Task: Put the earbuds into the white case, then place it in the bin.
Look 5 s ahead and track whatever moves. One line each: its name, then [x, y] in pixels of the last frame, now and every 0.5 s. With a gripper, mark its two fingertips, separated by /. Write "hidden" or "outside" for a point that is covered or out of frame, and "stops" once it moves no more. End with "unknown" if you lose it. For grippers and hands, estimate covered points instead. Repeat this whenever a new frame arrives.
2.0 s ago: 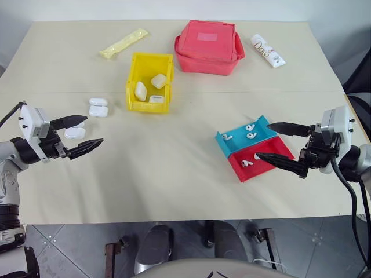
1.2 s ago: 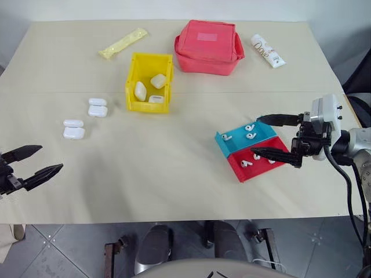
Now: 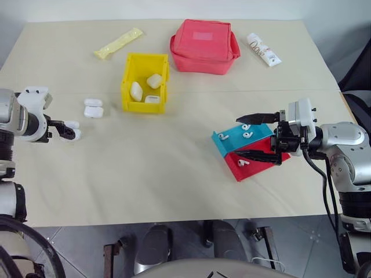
white earbud case: [70, 131] [69, 130] [78, 129] [122, 123] [166, 118] [189, 135] [198, 147] [203, 156] [203, 158] stops
left gripper: [62, 131]/[76, 136] [60, 132]/[83, 136] [71, 131]/[92, 136] [119, 120]/[133, 136] [167, 110]/[174, 136] [190, 127]/[195, 154] [198, 137]/[203, 166] [204, 145]/[208, 174] [205, 147]/[209, 177] stops
right gripper: [236, 120]/[233, 152] [236, 122]/[233, 154] [240, 123]/[236, 155] [253, 123]/[245, 154] [267, 122]/[254, 153] [281, 139]/[268, 167] [279, 149]/[270, 173] [271, 148]/[265, 168] [261, 148]/[256, 163] [256, 149]/[253, 161] [255, 149]/[253, 159]

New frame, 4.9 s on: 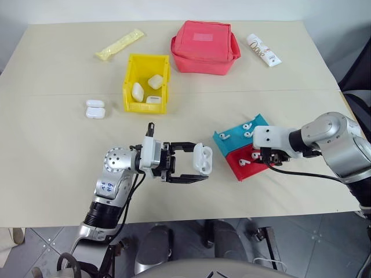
white earbud case: [203, 159] [202, 159] [208, 152] [211, 148] [210, 150] [211, 150] [209, 146] [205, 136] [193, 137] [181, 138] [173, 141]
white earbud: [257, 155] [253, 145] [234, 137] [216, 136] [215, 141] [216, 144] [214, 141] [209, 130] [197, 131] [184, 133] [176, 135]
left gripper: [204, 148]/[209, 177] [203, 148]/[208, 177] [209, 142]/[214, 171] [213, 138]/[217, 167] [212, 140]/[215, 169] [213, 140]/[215, 169] [211, 136]/[214, 165] [206, 127]/[209, 155] [194, 129]/[199, 154] [181, 130]/[189, 154] [174, 133]/[182, 157]
right gripper: [257, 151]/[254, 161] [249, 142]/[248, 149] [231, 131]/[229, 139] [214, 129]/[211, 138] [214, 134]/[211, 144] [216, 137]/[212, 148] [233, 134]/[225, 156] [280, 133]/[262, 164] [272, 127]/[260, 157] [265, 121]/[259, 151] [240, 118]/[237, 137]

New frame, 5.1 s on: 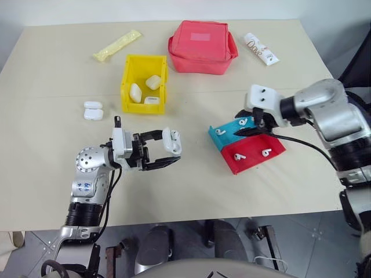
white earbud case: [172, 141] [170, 141] [170, 139] [170, 138] [170, 137] [169, 139] [170, 139] [170, 141] [169, 142] [171, 143] [182, 141]
white earbud: [174, 136] [173, 134] [173, 132] [173, 132] [172, 131] [171, 132] [172, 133] [171, 134] [171, 136] [174, 137] [185, 135]
white earbud: [243, 122] hidden [240, 121] [240, 121] [239, 121] [237, 121] [237, 120] [237, 120] [237, 121] [234, 115] [223, 109]
left gripper: [172, 133]/[181, 157] [170, 133]/[180, 156] [170, 131]/[180, 154] [170, 130]/[180, 153] [170, 130]/[180, 152] [169, 131]/[179, 154] [170, 131]/[180, 154] [169, 132]/[180, 155] [168, 134]/[179, 156] [171, 135]/[182, 158] [182, 132]/[191, 157]
right gripper: [235, 117]/[233, 134] [225, 119]/[225, 134] [236, 112]/[237, 129] [243, 109]/[245, 121] [243, 112]/[245, 123] [239, 114]/[240, 125] [237, 115]/[237, 126] [234, 116]/[235, 127] [234, 117]/[235, 126] [231, 112]/[231, 118] [221, 106]/[220, 112]

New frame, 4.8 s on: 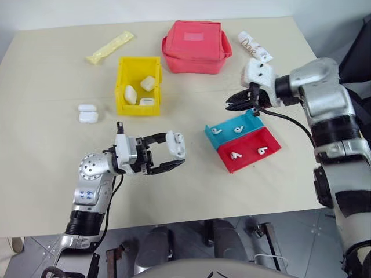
white earbud case: [176, 145] [191, 135] [195, 135] [199, 135] [200, 135] [199, 135] [201, 135] [201, 132] [201, 129] [204, 128] [200, 120]
white earbud: [179, 138] [194, 129] [199, 129] [203, 129] [204, 128] [203, 128] [205, 130] [205, 126] [205, 123] hidden hidden
white earbud: [229, 105] [215, 115] [210, 124] [204, 134] [201, 138] [200, 140] [203, 140] [205, 138] [205, 134] hidden hidden
left gripper: [176, 136]/[185, 160] [191, 127]/[199, 151] [196, 127]/[202, 151] [200, 126]/[206, 152] [201, 126]/[207, 152] [201, 126]/[207, 151] [202, 127]/[206, 152] [202, 123]/[207, 149] [202, 119]/[203, 142] [203, 118]/[206, 142] [199, 110]/[202, 134]
right gripper: [226, 102]/[225, 108] [213, 112]/[212, 119] [208, 121]/[207, 126] [204, 129]/[202, 133] [200, 134]/[199, 137] [198, 136]/[197, 138] [204, 135]/[199, 140] [219, 141]/[211, 147] [223, 122]/[222, 126] [192, 123]/[191, 126] [230, 130]/[228, 133]

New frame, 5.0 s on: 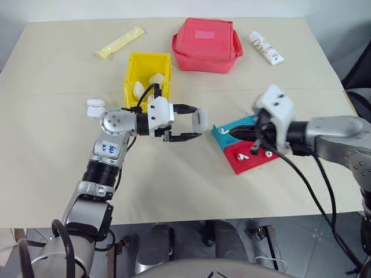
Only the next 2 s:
white earbud case: [200, 120] [189, 105] [167, 87] [149, 82] [145, 83]
left gripper: [199, 110]/[202, 134] [186, 98]/[194, 117] [162, 82]/[176, 96] [144, 74]/[160, 96] [136, 90]/[148, 119]
right gripper: [230, 130]/[228, 133] [251, 127]/[245, 147] [259, 124]/[251, 151] [260, 125]/[253, 153] [261, 133]/[258, 163]

